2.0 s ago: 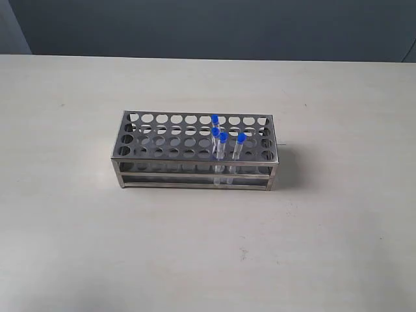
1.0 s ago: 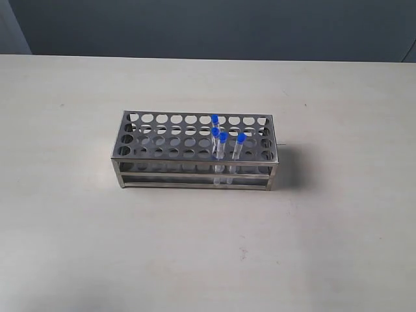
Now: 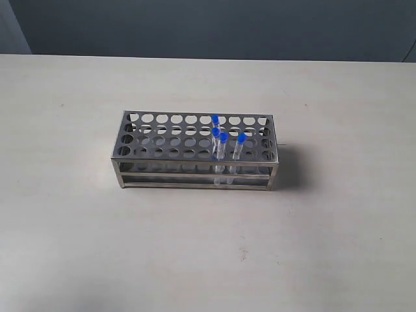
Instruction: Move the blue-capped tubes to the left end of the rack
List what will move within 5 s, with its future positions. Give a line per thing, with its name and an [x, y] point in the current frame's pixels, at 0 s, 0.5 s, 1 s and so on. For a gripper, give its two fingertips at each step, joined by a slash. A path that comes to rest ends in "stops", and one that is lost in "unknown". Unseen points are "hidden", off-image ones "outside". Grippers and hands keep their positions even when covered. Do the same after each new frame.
blue-capped test tube: [235, 159] [235, 159] [235, 159] [235, 159] [235, 159] [235, 159] [235, 159] [235, 142] [235, 90] [210, 65] [148, 83]
robot's right gripper: outside outside [363, 37]/[363, 37] [318, 16]/[318, 16] [299, 109]/[301, 108] [259, 135]/[284, 116] [237, 144]/[258, 129] [228, 146]/[246, 132] [238, 130]/[244, 125] [188, 15]/[195, 9] [121, 61]/[127, 55]

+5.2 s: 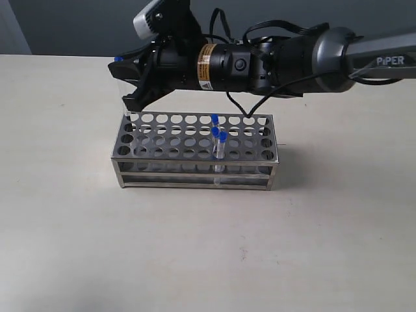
blue-capped test tube: [124, 90] [131, 106] [134, 123] [136, 128] stops
blue-capped test tube: [220, 159] [220, 159] [220, 159] [220, 159] [220, 159] [220, 159] [219, 153] [218, 146] stops
robot's right gripper: [114, 69]/[120, 63] [120, 82]/[126, 76] [125, 97]/[131, 92] [122, 20]/[148, 3] [211, 140]/[234, 122] [203, 135]/[225, 123] [214, 139]/[223, 135] [218, 133]/[226, 128] [215, 131]/[223, 127] [215, 130]/[223, 125] [214, 114]/[222, 109]

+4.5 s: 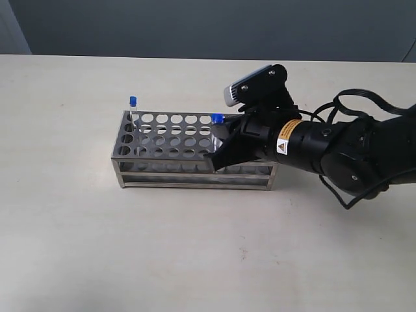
blue-capped test tube: [218, 144] [217, 145] [217, 146] [216, 147] [218, 155] [219, 159] [219, 159] [220, 157] [220, 154] [221, 144] [221, 125]
robot's right gripper: [215, 130]/[223, 125] [214, 114]/[222, 109] [214, 119]/[222, 115] [211, 138]/[219, 134] [206, 149]/[221, 142] [212, 151]/[220, 148] [214, 151]/[221, 147] [214, 150]/[221, 146] [219, 140]/[226, 136] [223, 134]/[230, 130] [223, 116]/[231, 111]

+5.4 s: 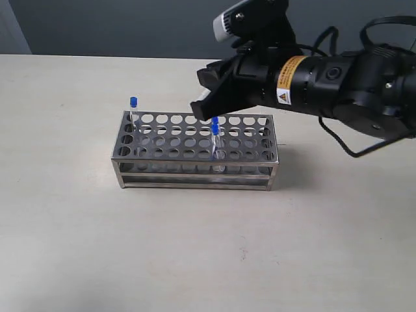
blue-capped test tube: [207, 92] [139, 106] [131, 104] [132, 118] [130, 131] [130, 138] [131, 142] stops
robot's right gripper: [203, 78]/[210, 72] [130, 93]/[136, 87] [127, 93]/[132, 88] [115, 109]/[120, 103] [114, 116]/[119, 110] [112, 125]/[117, 118] [113, 128]/[118, 121] [104, 137]/[116, 121] [93, 106]/[106, 88] [191, 82]/[207, 71] [213, 126]/[229, 115]

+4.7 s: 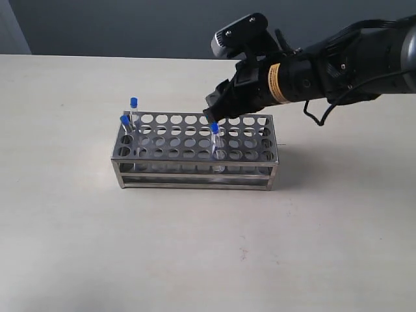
blue-capped test tube: [214, 152] [215, 153] [215, 154] [215, 154] [215, 152] [216, 147] [216, 128] [202, 115] [129, 119] [125, 120] [127, 130]
robot's right gripper: [208, 104]/[224, 93] [218, 123]/[234, 111] [220, 124]/[235, 111] [206, 133]/[221, 121] [209, 143]/[218, 136] [212, 136]/[219, 131] [211, 116]/[218, 110] [198, 104]/[205, 98] [123, 108]/[130, 101] [120, 109]/[126, 103] [122, 123]/[128, 117]

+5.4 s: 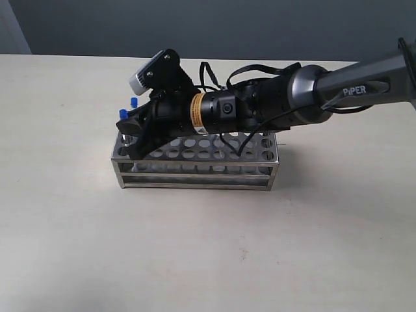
blue-capped test tube: [128, 138] [130, 142] [132, 146] [132, 147] [132, 147] hidden hidden hidden hidden [132, 147] [132, 147]
blue-capped test tube: [217, 144] [217, 144] [217, 144] [217, 144] [212, 112] [181, 114] [144, 126] [122, 136] [124, 144] [124, 155] [125, 161]
robot's right gripper: [121, 127]/[128, 120] [148, 93]/[165, 77] [202, 110]/[220, 97] [207, 122]/[213, 118] [205, 92]/[211, 87] [125, 85]/[132, 79] [107, 113]/[113, 106] [104, 116]/[111, 109] [112, 130]/[118, 123] [114, 144]/[119, 138] [107, 142]/[123, 125]

